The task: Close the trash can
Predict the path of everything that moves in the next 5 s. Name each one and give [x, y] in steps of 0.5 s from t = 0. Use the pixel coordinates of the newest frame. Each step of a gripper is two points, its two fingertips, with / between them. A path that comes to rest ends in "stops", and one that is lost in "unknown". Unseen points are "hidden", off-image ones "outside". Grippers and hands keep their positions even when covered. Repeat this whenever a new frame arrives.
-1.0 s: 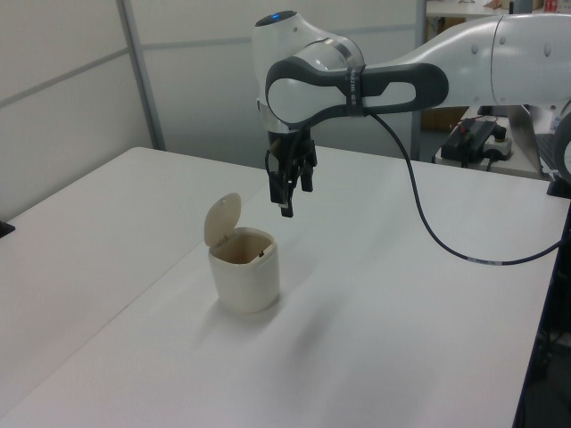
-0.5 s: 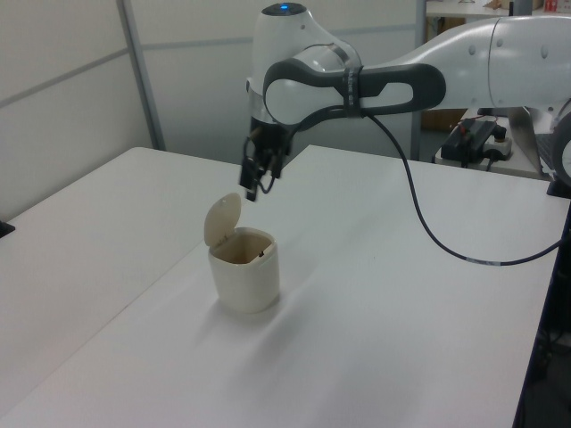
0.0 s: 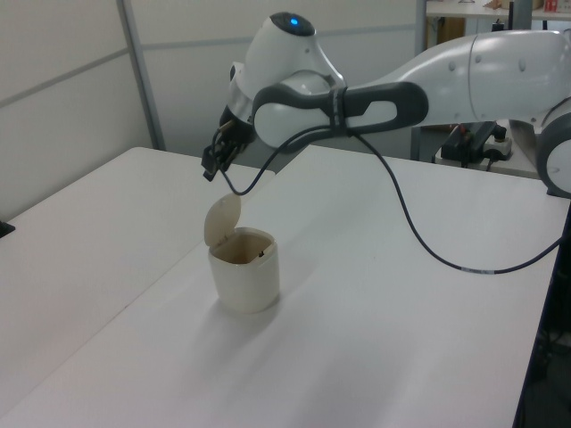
white trash can lid: [222, 219] [222, 219] [224, 220] [236, 228] [238, 242] [240, 246] [240, 246] [237, 248] [237, 245] [236, 239] [236, 250]
gripper: [223, 167]/[208, 177] [204, 193]/[204, 193] [213, 207]/[213, 207] [243, 217]/[243, 217] [249, 229]/[249, 230] [251, 240]/[251, 240] [251, 241]/[251, 241] [250, 243]/[249, 243] [250, 233]/[249, 234] [247, 228]/[247, 228] [246, 252]/[246, 252]

